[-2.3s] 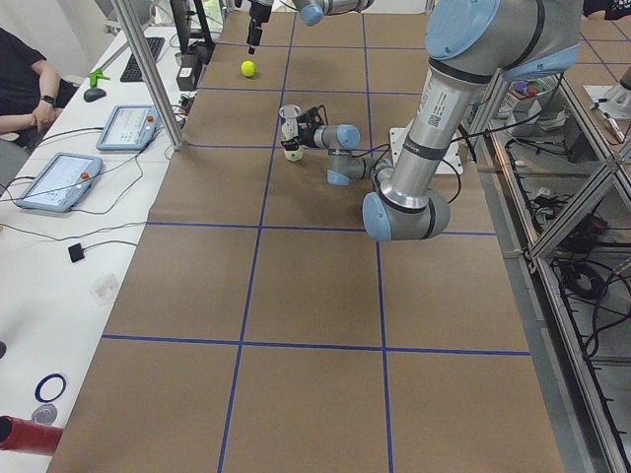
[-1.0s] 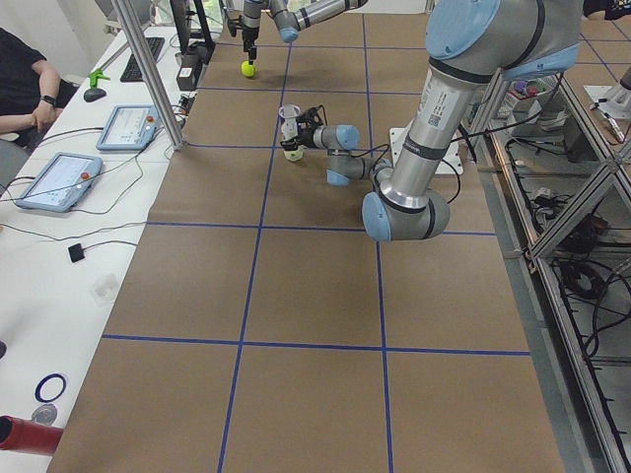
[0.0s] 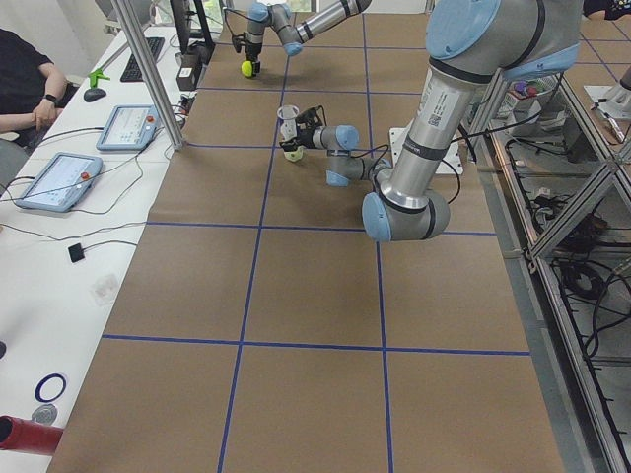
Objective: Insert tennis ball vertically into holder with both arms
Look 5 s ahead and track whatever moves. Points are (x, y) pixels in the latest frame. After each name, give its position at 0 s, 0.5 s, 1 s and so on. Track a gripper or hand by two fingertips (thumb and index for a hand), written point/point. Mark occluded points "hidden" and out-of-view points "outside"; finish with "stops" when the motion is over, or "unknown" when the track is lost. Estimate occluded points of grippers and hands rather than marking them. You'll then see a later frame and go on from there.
yellow tennis ball: (248, 69) (240, 63) (236, 59) (243, 60) (249, 62) (259, 74) (272, 85) (285, 96) (289, 107) (290, 118) (291, 128)
robot's right gripper: (256, 77)/(251, 66) (250, 75)/(246, 67) (236, 61)/(234, 54) (241, 57)/(241, 53) (254, 71)/(254, 67) (264, 85)/(263, 80) (276, 94)/(275, 89) (291, 107)/(289, 101) (296, 112)/(294, 106) (296, 111)/(294, 103) (294, 106)/(293, 99)

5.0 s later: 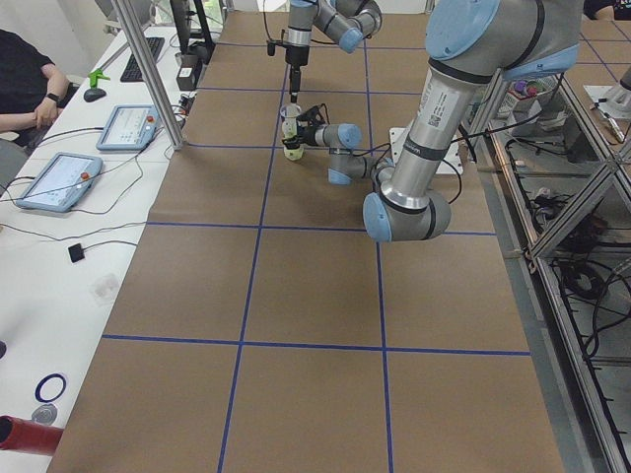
hand on the left: (47, 113)/(53, 117) (47, 113)/(53, 117) (47, 113)/(53, 117) (47, 113)/(53, 117) (47, 113)/(53, 117) (47, 113)/(53, 117) (47, 113)/(53, 117) (47, 113)/(53, 117) (47, 113)/(53, 117) (48, 111)/(54, 115) (62, 98)/(67, 102)
hand (with wristwatch) on the right: (34, 118)/(38, 128) (34, 118)/(38, 128) (34, 118)/(38, 128) (34, 118)/(38, 128) (34, 118)/(38, 128) (34, 118)/(38, 128) (34, 118)/(38, 128) (34, 118)/(38, 128) (34, 117)/(38, 127) (33, 115)/(37, 125) (30, 100)/(32, 109)
robot's left gripper: (284, 142)/(299, 131) (286, 137)/(301, 126) (288, 145)/(303, 134) (303, 156)/(319, 144) (316, 166)/(334, 155) (291, 199)/(306, 184) (242, 244)/(256, 224) (220, 280)/(233, 253) (228, 304)/(239, 274) (251, 326)/(259, 293) (258, 340)/(268, 306)
robot's right gripper: (294, 105)/(293, 98) (285, 91)/(285, 85) (276, 74)/(278, 69) (272, 62)/(274, 58) (268, 50)/(269, 44) (273, 33)/(271, 26) (279, 10)/(275, 2) (284, 1)/outside (301, 9)/(299, 0) (309, 9)/(308, 2) (312, 10)/(310, 3)

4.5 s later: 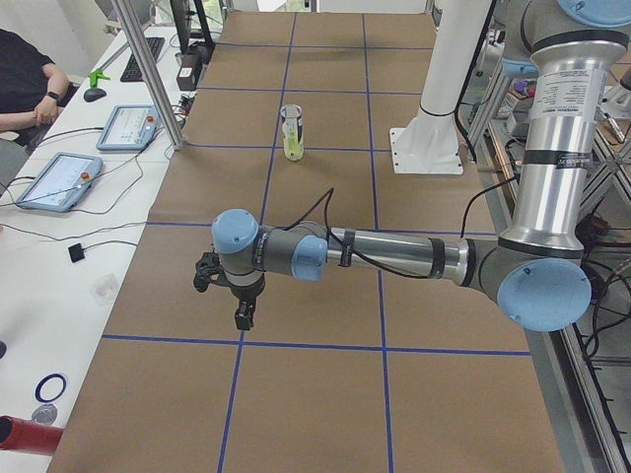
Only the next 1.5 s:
hand on the left: (47, 112)/(53, 116) (61, 99)/(66, 103) (74, 86)/(79, 90) (86, 74)/(91, 79)
hand (with wristwatch) on the right: (34, 116)/(37, 126) (30, 102)/(33, 111) (27, 87)/(28, 95) (25, 74)/(24, 82)
robot's left gripper: (249, 324)/(258, 292) (258, 339)/(268, 305) (256, 345)/(266, 310) (256, 347)/(266, 312)

